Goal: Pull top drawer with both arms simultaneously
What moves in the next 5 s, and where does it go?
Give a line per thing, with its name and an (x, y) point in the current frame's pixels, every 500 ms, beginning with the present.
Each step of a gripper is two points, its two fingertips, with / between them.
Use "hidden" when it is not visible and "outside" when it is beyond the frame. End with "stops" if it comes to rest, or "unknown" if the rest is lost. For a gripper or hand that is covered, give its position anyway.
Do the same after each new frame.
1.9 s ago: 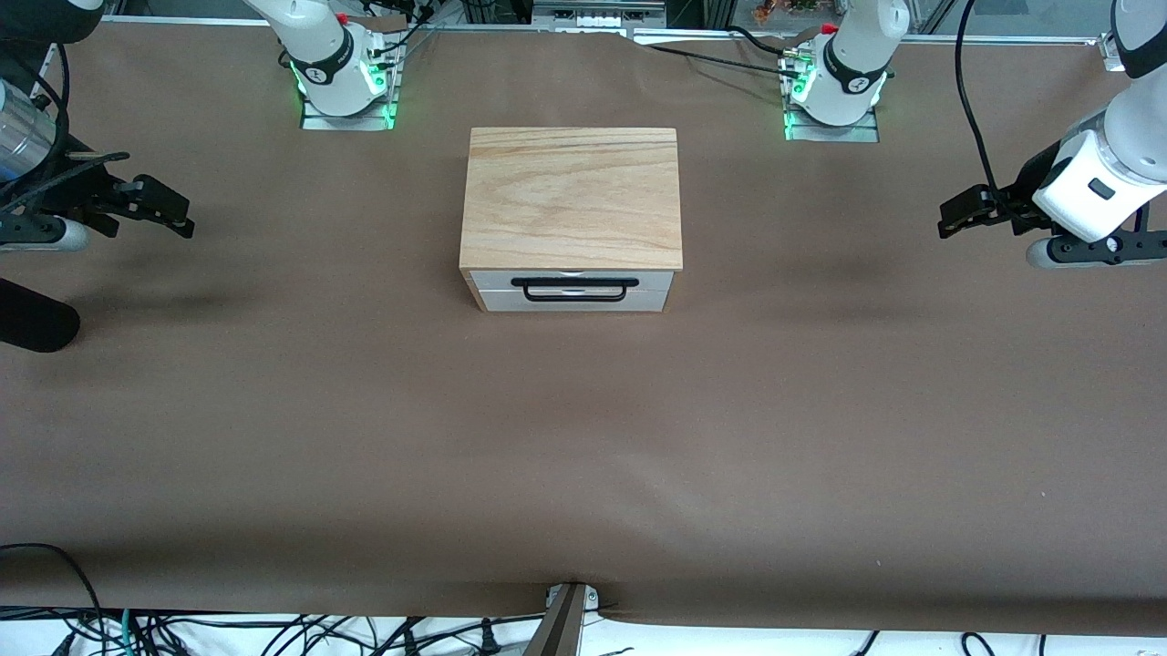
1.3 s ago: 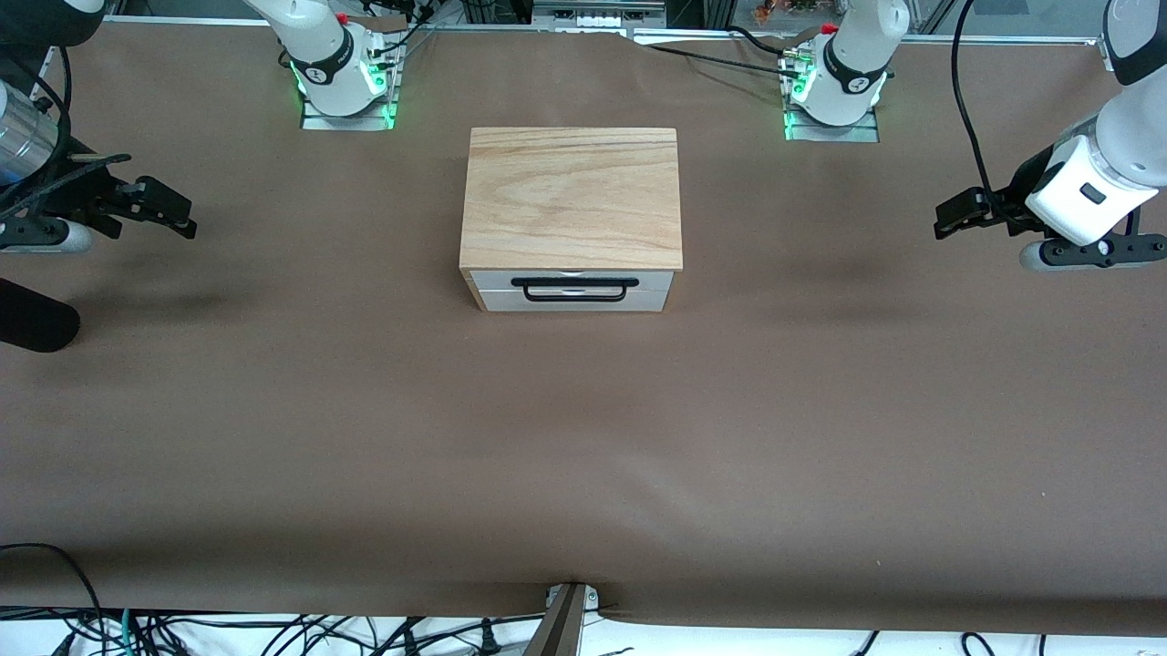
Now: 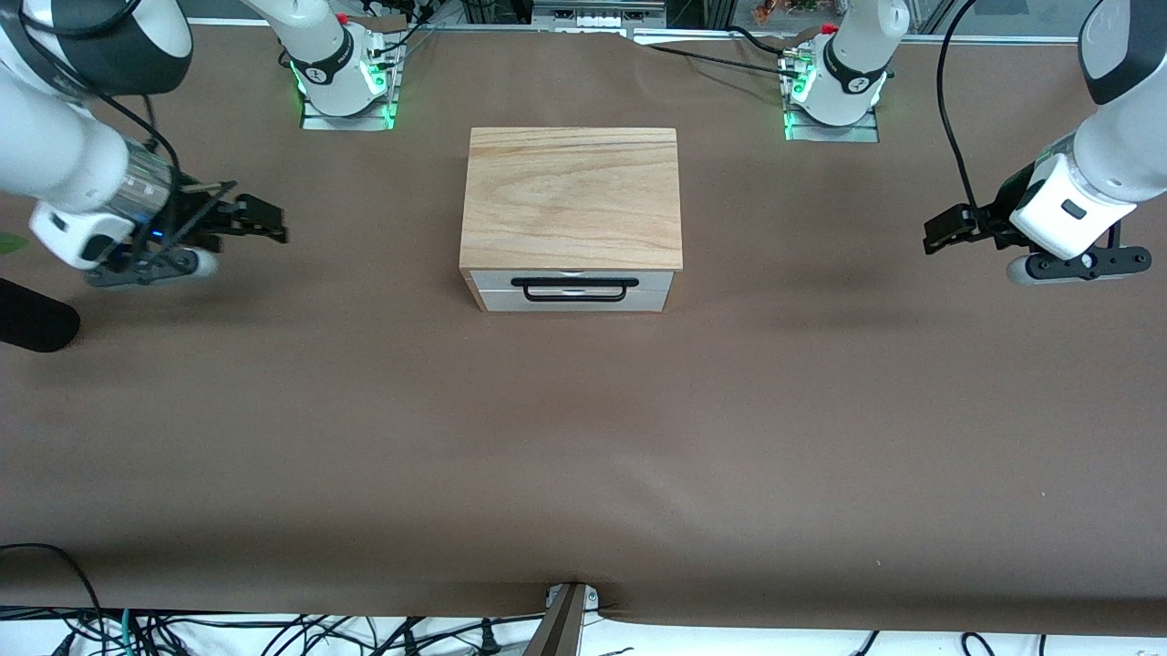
robot's left gripper: (928, 246)/(993, 242) (911, 266)/(973, 262) (877, 295)/(934, 292) (821, 308)/(869, 306) (763, 309)/(793, 317) (696, 306)/(707, 320) (644, 279)/(649, 305) (632, 287)/(635, 308) (612, 290)/(614, 306) stops
robot's right gripper: (220, 246)/(280, 236) (381, 281)/(419, 267) (491, 301)/(517, 282) (534, 317)/(544, 294) (549, 304)/(551, 288) (549, 292)/(548, 283) stops

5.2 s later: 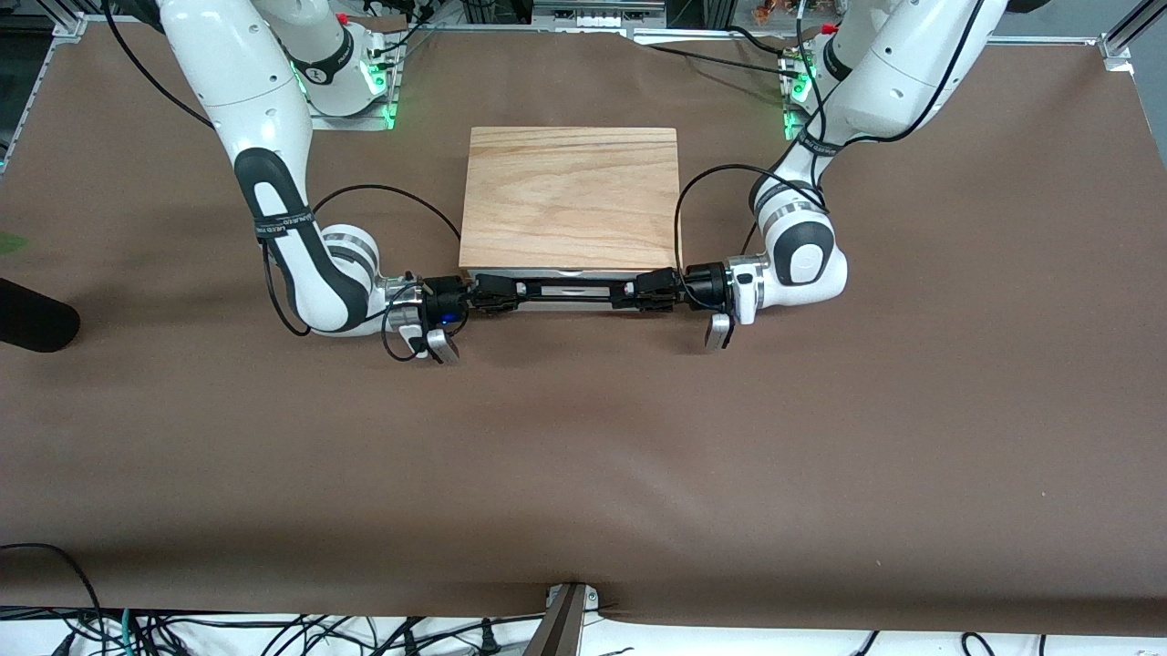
robot's left gripper: (610, 293)/(611, 303) (610, 291)/(612, 299) (619, 289)/(618, 297) (620, 289)/(620, 298) (620, 290)/(619, 298) (617, 293)/(617, 296) (617, 293)/(617, 296) (618, 294)/(618, 298) (619, 300)/(619, 304) (620, 308)/(619, 311) (621, 317)/(620, 320)
robot's right gripper: (547, 290)/(546, 286) (547, 289)/(546, 286) (547, 289)/(546, 285) (547, 289)/(546, 286) (546, 289)/(546, 285) (545, 289)/(545, 285) (545, 289)/(545, 285) (546, 291)/(545, 287) (546, 297)/(546, 294) (547, 305)/(546, 301) (547, 314)/(546, 311)

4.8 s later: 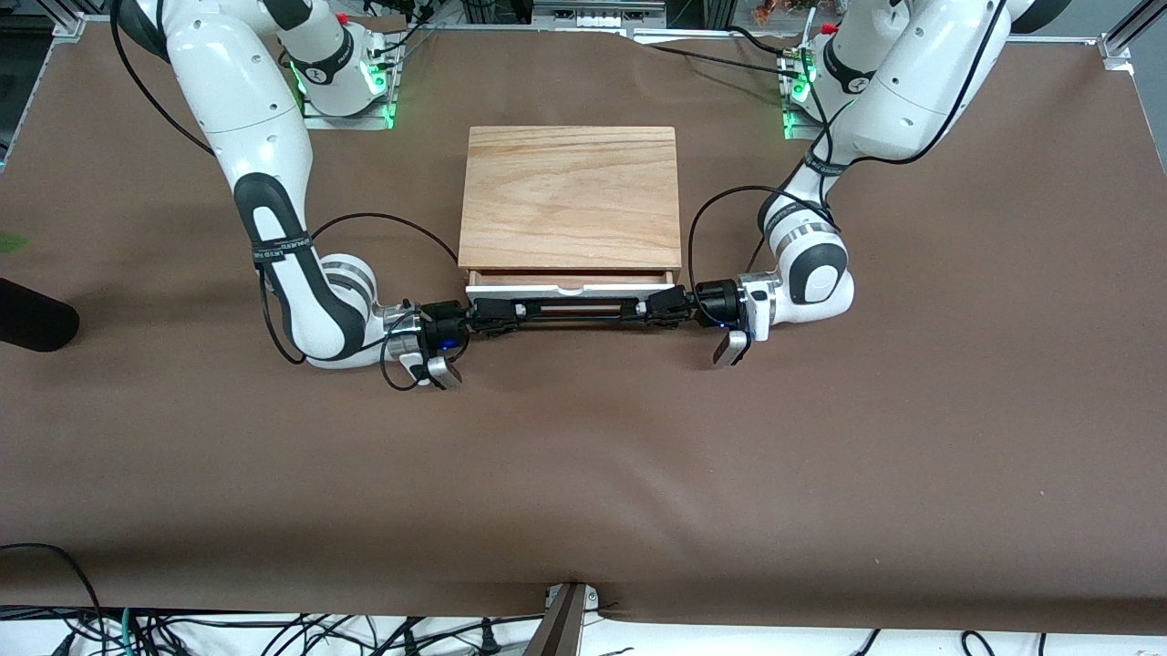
robot's left gripper: (620, 313)/(620, 317) (621, 324)/(620, 327) (621, 335)/(621, 339) (622, 344)/(622, 347) (622, 349)/(621, 351) (625, 354)/(625, 357) (628, 356)/(627, 359) (662, 361)/(656, 372) (715, 360)/(713, 376) (783, 334)/(799, 352) (866, 261)/(913, 275)
robot's right gripper: (547, 310)/(546, 307) (547, 321)/(546, 318) (547, 333)/(546, 330) (547, 341)/(546, 339) (547, 346)/(546, 343) (513, 376)/(509, 371) (493, 380)/(485, 368) (461, 370)/(464, 360) (362, 355)/(396, 338) (210, 320)/(271, 300) (121, 259)/(190, 248)

